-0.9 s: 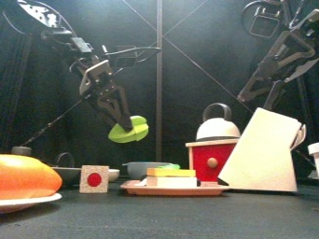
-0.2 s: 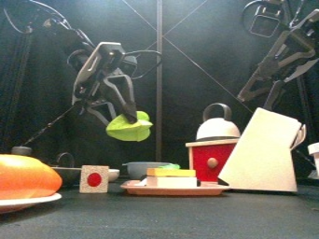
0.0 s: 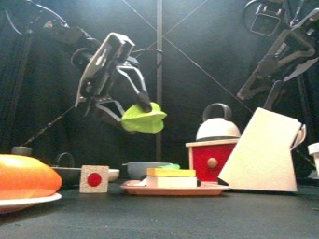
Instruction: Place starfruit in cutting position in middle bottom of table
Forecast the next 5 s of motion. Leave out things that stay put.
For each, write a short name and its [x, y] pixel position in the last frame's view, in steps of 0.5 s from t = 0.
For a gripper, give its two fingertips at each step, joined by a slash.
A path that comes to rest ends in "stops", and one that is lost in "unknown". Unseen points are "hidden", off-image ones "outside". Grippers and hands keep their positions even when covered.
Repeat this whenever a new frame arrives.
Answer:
green starfruit: [144, 118] [163, 109] [182, 100] [180, 109] [180, 123] [181, 150] [183, 173] [191, 181] [203, 184] [208, 185] [209, 185]
left gripper: [149, 111]/[127, 126] [168, 103]/[146, 117] [188, 94]/[165, 108] [189, 105]/[163, 116] [194, 120]/[160, 134] [200, 146]/[156, 167] [212, 156]/[150, 186] [234, 148]/[155, 191] [260, 138]/[167, 195] [289, 118]/[191, 186] [291, 115]/[196, 183]

